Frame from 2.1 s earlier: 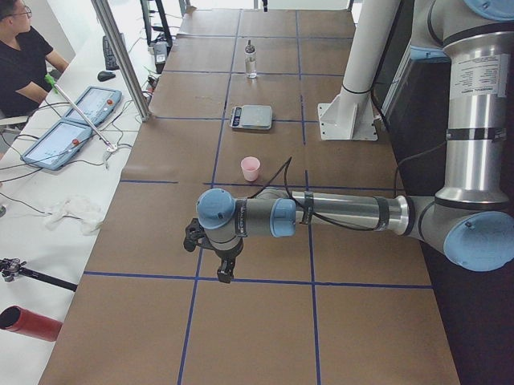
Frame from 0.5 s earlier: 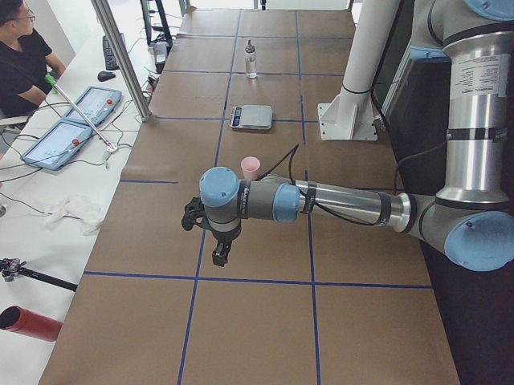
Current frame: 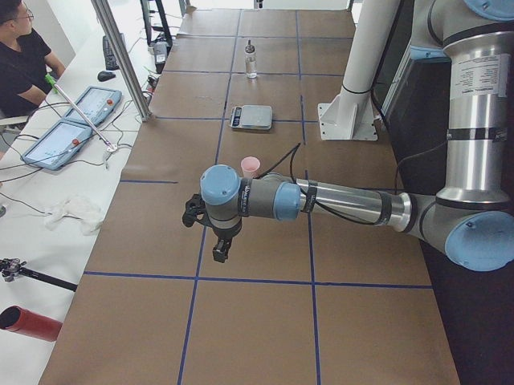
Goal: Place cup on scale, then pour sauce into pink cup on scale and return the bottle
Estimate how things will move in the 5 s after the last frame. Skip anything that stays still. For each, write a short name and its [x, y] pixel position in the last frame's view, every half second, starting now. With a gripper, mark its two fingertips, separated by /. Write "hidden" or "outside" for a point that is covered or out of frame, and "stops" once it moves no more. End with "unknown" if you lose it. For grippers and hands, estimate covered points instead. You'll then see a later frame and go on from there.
pink cup: [251, 168] hidden hidden hidden hidden [251, 168] [251, 168] [251, 168] [251, 150] [251, 128] [251, 106]
robot's left gripper: [226, 254]/[236, 227] [228, 235]/[238, 209] [235, 211]/[240, 186] [242, 191]/[243, 170] [248, 180]/[248, 161] [252, 183]/[252, 165] [253, 184]/[253, 168] [252, 173]/[252, 172] [250, 151]/[249, 151] [255, 120]/[255, 119] [256, 108]/[256, 108]

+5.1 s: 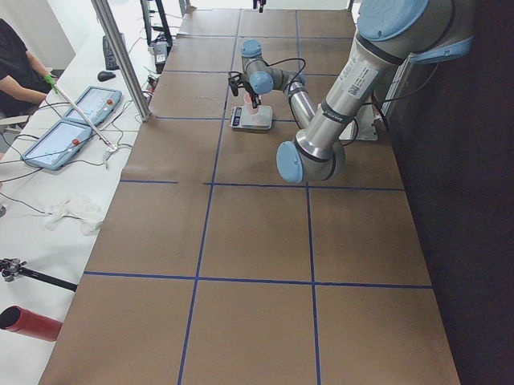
robot's left gripper: [256, 108]/[256, 108] [257, 110]/[256, 109] [258, 109]/[257, 106] [259, 105]/[256, 97] [258, 107]/[255, 99] [252, 109]/[250, 100] [250, 115]/[249, 106] [248, 125]/[248, 115] [248, 128]/[248, 118] [249, 131]/[249, 121] [250, 132]/[249, 122]
robot's right gripper: [263, 14]/[258, 11] [264, 18]/[258, 16] [264, 22]/[260, 20] [267, 30]/[265, 29] [274, 45]/[272, 42] [274, 52]/[272, 48] [267, 57]/[267, 50] [266, 61]/[266, 53] [264, 62]/[264, 53] stops

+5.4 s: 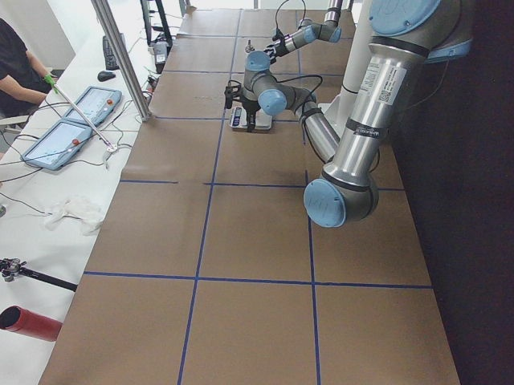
robot's right gripper: [261, 65]/[262, 55] [260, 65]/[262, 55] [258, 64]/[260, 54] [257, 66]/[258, 56] [255, 65]/[257, 55] [253, 66]/[255, 56] [252, 67]/[253, 56] [250, 69]/[251, 60] [248, 69]/[248, 62] [244, 68]/[243, 60] [239, 71]/[238, 61]

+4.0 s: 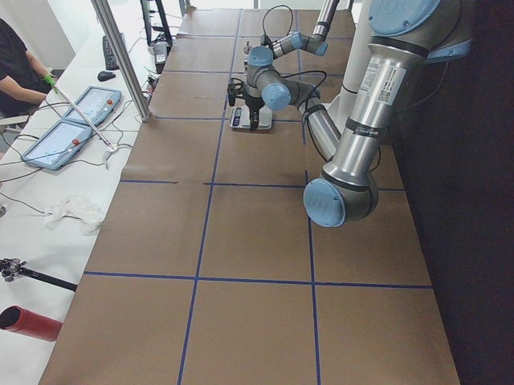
robot's left gripper: [253, 131]/[253, 120] [254, 129]/[254, 118] [256, 135]/[256, 124] [252, 147]/[254, 136] [251, 151]/[254, 140] [249, 154]/[252, 142] stops
robot's right gripper: [248, 69]/[248, 63] [244, 67]/[243, 60] stops

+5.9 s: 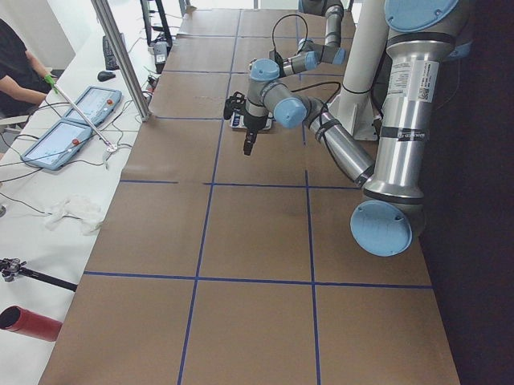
clear glass sauce bottle: [254, 75] [256, 62] [257, 59] [258, 58] [259, 58] [259, 60] stops
robot's right gripper: [252, 83]/[252, 73] [251, 71]/[252, 64] [254, 64]/[256, 58] [255, 65]/[256, 59] [255, 67]/[257, 61] [256, 69]/[257, 62] [256, 69]/[258, 63] [257, 70]/[259, 63] [260, 71]/[262, 62] [268, 70]/[269, 62] [274, 69]/[274, 61]

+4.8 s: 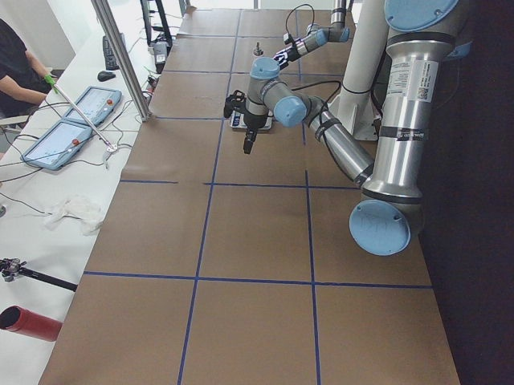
robot's left gripper: [247, 153]/[252, 141] [247, 154]/[252, 142] [247, 159]/[252, 146] [235, 176]/[242, 163] [220, 204]/[230, 187] [214, 220]/[224, 197] [210, 233]/[221, 209] [214, 247]/[223, 222] [218, 251]/[226, 224] [217, 253]/[224, 225] [208, 267]/[217, 240]
robot's right gripper: [272, 70]/[272, 63] [275, 63]/[275, 56] [275, 59]/[275, 51] [268, 54]/[268, 45] [261, 44]/[261, 35] [260, 29]/[259, 22] [255, 15]/[254, 9] [258, 3]/outside [256, 4]/outside [257, 9]/[257, 2] [258, 10]/[257, 3]

